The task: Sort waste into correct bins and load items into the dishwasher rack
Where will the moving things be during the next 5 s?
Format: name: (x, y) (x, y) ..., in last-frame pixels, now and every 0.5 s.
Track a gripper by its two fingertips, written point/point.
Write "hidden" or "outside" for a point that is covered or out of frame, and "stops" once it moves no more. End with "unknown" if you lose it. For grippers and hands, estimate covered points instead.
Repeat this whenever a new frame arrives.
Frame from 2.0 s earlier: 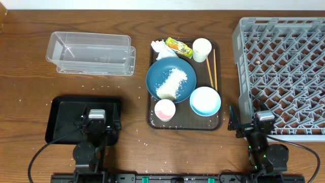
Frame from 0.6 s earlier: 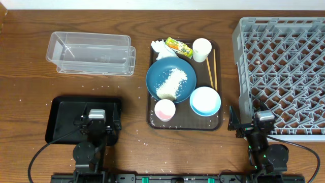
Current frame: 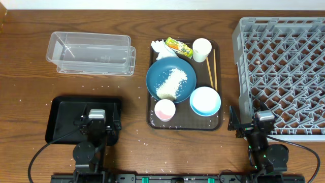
left gripper: (85, 104)/(115, 103) (85, 104)/(115, 103) (85, 104)/(115, 103) (90, 103)/(119, 104) (104, 103)/(130, 112) (138, 113)/(154, 139) (135, 111)/(153, 137) (129, 95)/(149, 117) (146, 80)/(156, 112) (129, 60)/(143, 83) (118, 47)/(134, 64)

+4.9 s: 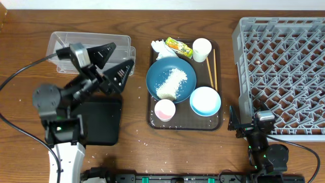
left gripper: (115, 44)/(133, 60) (129, 58)/(138, 76) (142, 71)/(143, 91) (182, 90)/(177, 108) (194, 92)/(192, 108) (192, 91)/(189, 104) (191, 93)/(182, 106) (191, 96)/(177, 107) (190, 99)/(172, 109) (189, 101)/(169, 109) (188, 102)/(168, 110)

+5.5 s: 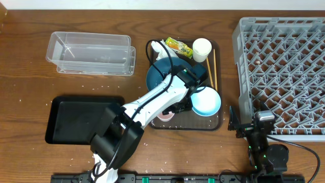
left gripper: (186, 104)/(167, 112) (188, 99)/(171, 109) (183, 90)/(170, 100) (155, 78)/(141, 89) (121, 71)/(107, 85) (99, 72)/(84, 87) (90, 73)/(74, 89) stops
right gripper: (231, 106)/(262, 102) (231, 106)/(262, 102) (231, 106)/(262, 102) (231, 106)/(262, 102) (231, 106)/(262, 102) (229, 107)/(259, 100) (229, 108)/(255, 95) (221, 110)/(242, 98) (196, 117)/(211, 113) (194, 114)/(205, 110) (193, 112)/(203, 108)

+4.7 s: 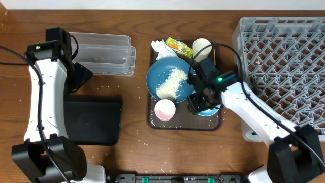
light blue bowl: (205, 101) (205, 101) (206, 104) (207, 106) (208, 106) (217, 92) (264, 53) (309, 16) (300, 18) (297, 24) (299, 35)
right gripper: (193, 112)/(205, 108) (193, 112)/(202, 108) (193, 112)/(200, 109) (193, 112)/(198, 110) (193, 111)/(196, 109) (201, 95)/(204, 94) (250, 54)/(253, 52) (300, 19)/(302, 16) (294, 20)/(296, 17) (295, 24)/(297, 21) (302, 28)/(302, 21)

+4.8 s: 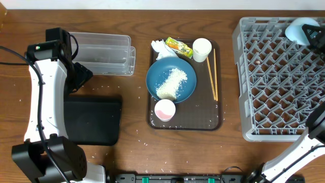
light blue bowl: (302, 32) (294, 41) (286, 51) stops
pink cup: (165, 110) (165, 110) (165, 110) (165, 110) (165, 110) (165, 110) (165, 110) (164, 112) (192, 85) (243, 52) (297, 40)
right gripper: (302, 27)/(304, 24) (303, 28)/(298, 16) (304, 28)/(292, 7) (200, 45)/(196, 39) (177, 81)/(172, 75) (159, 111)/(154, 103) (157, 118)/(151, 116) (157, 118)/(153, 120) (184, 89)/(181, 89) (236, 54)/(234, 53) (298, 41)/(297, 38)

